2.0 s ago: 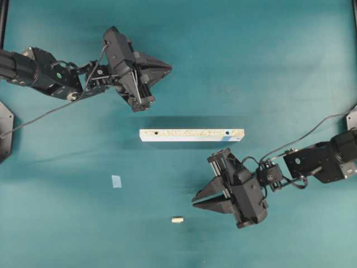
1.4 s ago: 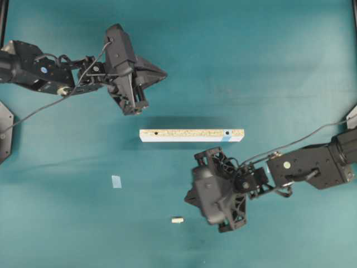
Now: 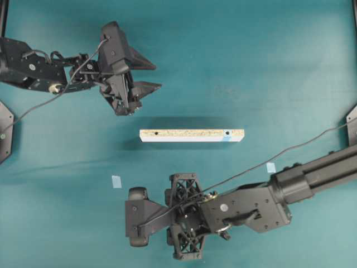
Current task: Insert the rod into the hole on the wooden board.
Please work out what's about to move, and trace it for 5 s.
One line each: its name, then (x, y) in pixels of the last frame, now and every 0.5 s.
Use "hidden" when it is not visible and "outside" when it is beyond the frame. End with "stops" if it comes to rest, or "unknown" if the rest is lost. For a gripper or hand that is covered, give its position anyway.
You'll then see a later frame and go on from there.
small wooden rod: hidden hidden hidden hidden hidden hidden (180, 166) (201, 137) (208, 126) (208, 119) (208, 119)
robot's left gripper: (149, 77) (149, 78) (150, 81) (150, 83) (149, 85) (149, 88) (146, 96) (144, 104) (139, 108) (140, 135) (150, 133)
robot's right gripper: (167, 219) (169, 218) (168, 219) (167, 219) (167, 219) (161, 212) (182, 166) (211, 132) (218, 124) (217, 117) (217, 117)

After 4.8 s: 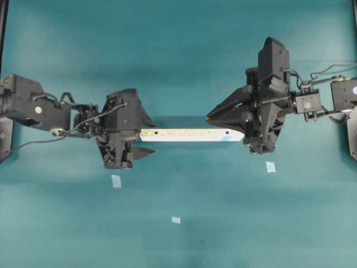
small wooden rod: (208, 119) (208, 119) (209, 120) (210, 119) (210, 118) (210, 118) (211, 127) (220, 119) (229, 120) (226, 125) (221, 129)
robot's left gripper: (146, 136) (156, 131) (156, 131) (156, 138) (154, 139) (155, 139) (155, 137) stops
robot's right gripper: (217, 117) (217, 117) (219, 118) (219, 116) (219, 116) (219, 116) (219, 125) (230, 117) (239, 118) (232, 126) (230, 128)

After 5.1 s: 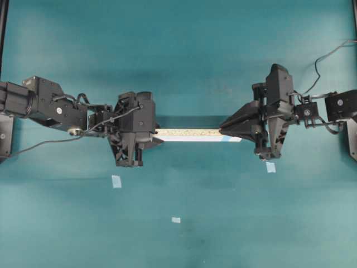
small wooden rod: (220, 129) (222, 129) (227, 128) stops
robot's right gripper: (229, 128) (231, 129) (238, 129) (241, 129) (240, 129) (239, 127) (237, 128) (234, 128) (235, 128) (238, 129) (239, 131)

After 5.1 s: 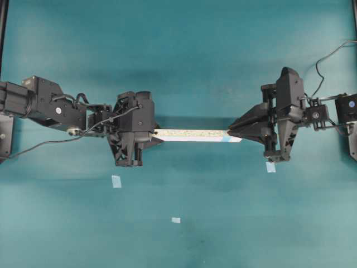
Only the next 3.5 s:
robot's right gripper: (239, 131) (238, 131) (238, 132) (238, 132) (237, 131) (240, 130) (238, 127) (238, 122)

